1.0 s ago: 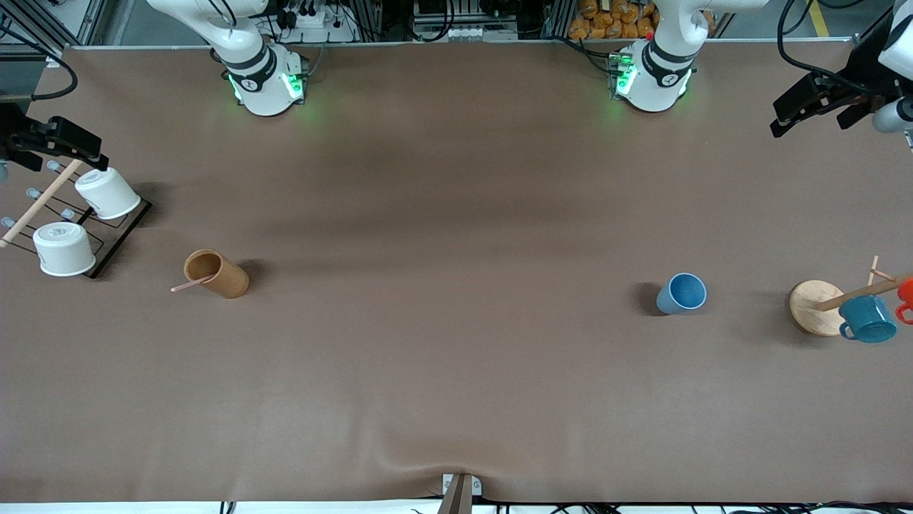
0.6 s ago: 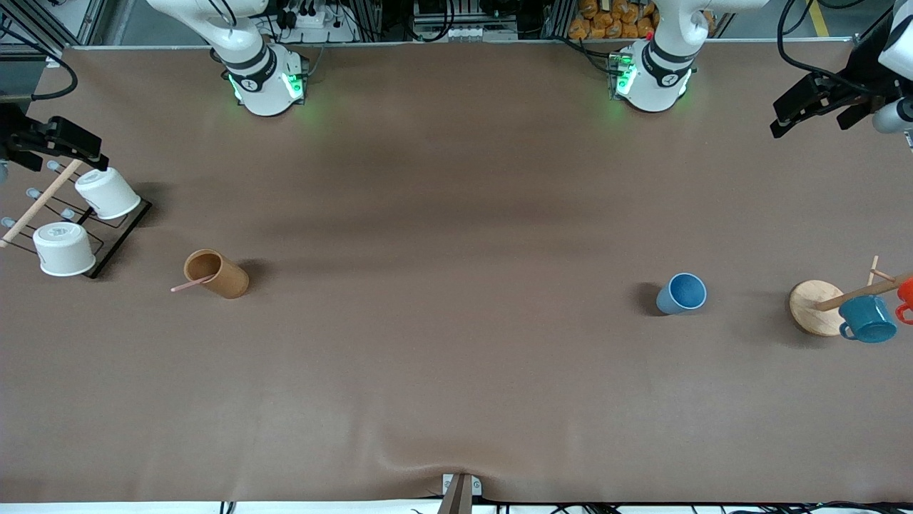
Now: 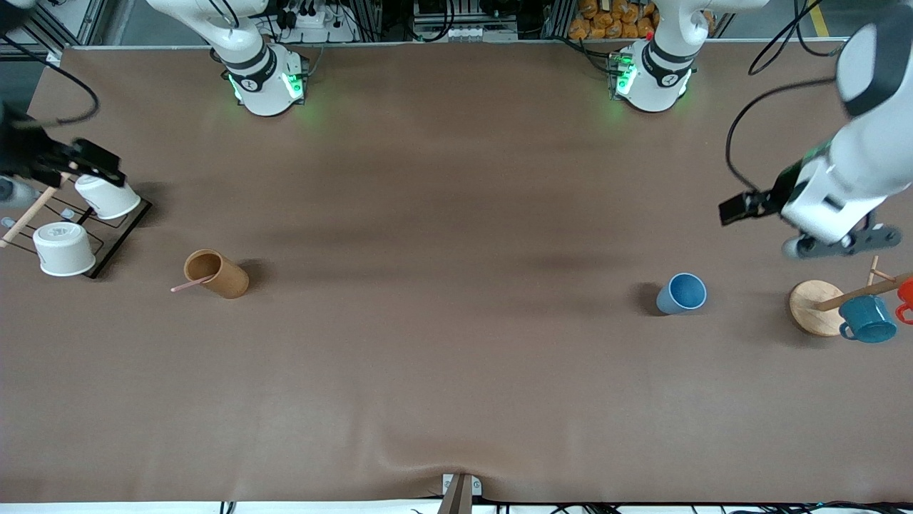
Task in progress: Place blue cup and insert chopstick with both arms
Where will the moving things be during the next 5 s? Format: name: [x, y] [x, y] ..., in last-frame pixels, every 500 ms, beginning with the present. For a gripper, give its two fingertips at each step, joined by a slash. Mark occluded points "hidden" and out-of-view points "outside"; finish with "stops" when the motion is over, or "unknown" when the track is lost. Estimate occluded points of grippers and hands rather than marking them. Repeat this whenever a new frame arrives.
blue cup: [682, 294] [682, 294] [682, 294] [682, 294] [679, 294] [642, 292] [559, 269] [485, 251] [455, 245] stops
pink chopstick: [195, 283] [195, 283] [195, 283] [195, 283] [195, 283] [196, 281] [198, 273] [194, 268] [219, 267] [277, 265] [363, 244]
robot's left gripper: [725, 220]/[779, 213] [701, 267]/[748, 260] [691, 291]/[727, 286] [692, 297]/[722, 293] [695, 294]/[701, 293] [660, 294]/[662, 293] [575, 268]/[577, 268] [495, 245]/[497, 244] [464, 238]/[466, 237] [457, 244]/[473, 238] [526, 264]/[566, 241]
robot's right gripper: [63, 182]/[121, 181] [119, 237]/[171, 234] [130, 283]/[176, 284] [152, 286]/[194, 293] [162, 286]/[199, 293] [186, 287]/[191, 288] [185, 281]/[190, 282] [160, 272]/[165, 273] [184, 273]/[189, 273] [252, 267]/[258, 267] [357, 239]/[362, 237]

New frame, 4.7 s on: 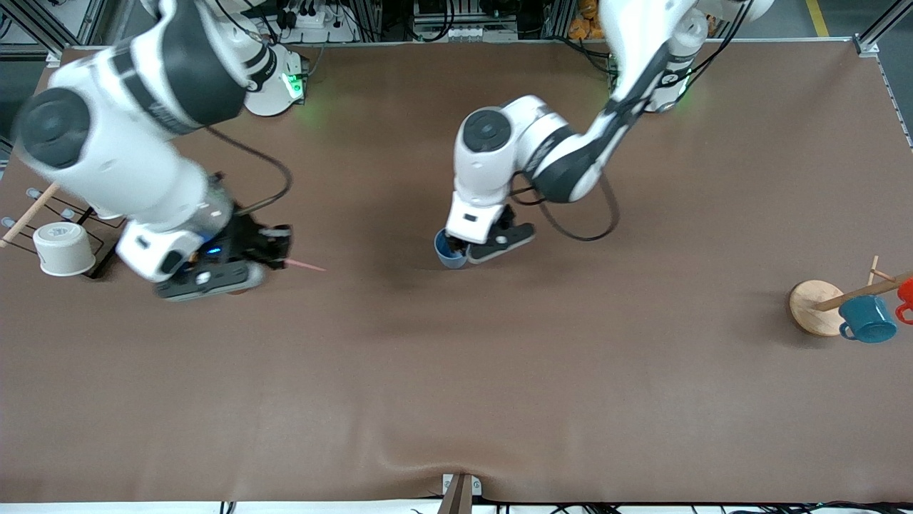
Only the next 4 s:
pink chopstick: [300, 264] [404, 231] [437, 228] [445, 236] [451, 243] [452, 248] stops
robot's left gripper: [464, 253]/[491, 241] [582, 263]/[623, 237] [689, 230]/[741, 211] [768, 185]/[827, 177] [786, 174]/[848, 169] stops
robot's right gripper: [280, 264]/[285, 263] [400, 218]/[405, 217] [450, 212]/[455, 211] [462, 224]/[466, 223] [447, 230]/[452, 229] [445, 236]/[455, 235] [417, 232]/[459, 228] [324, 246]/[376, 241] [193, 256]/[247, 254]

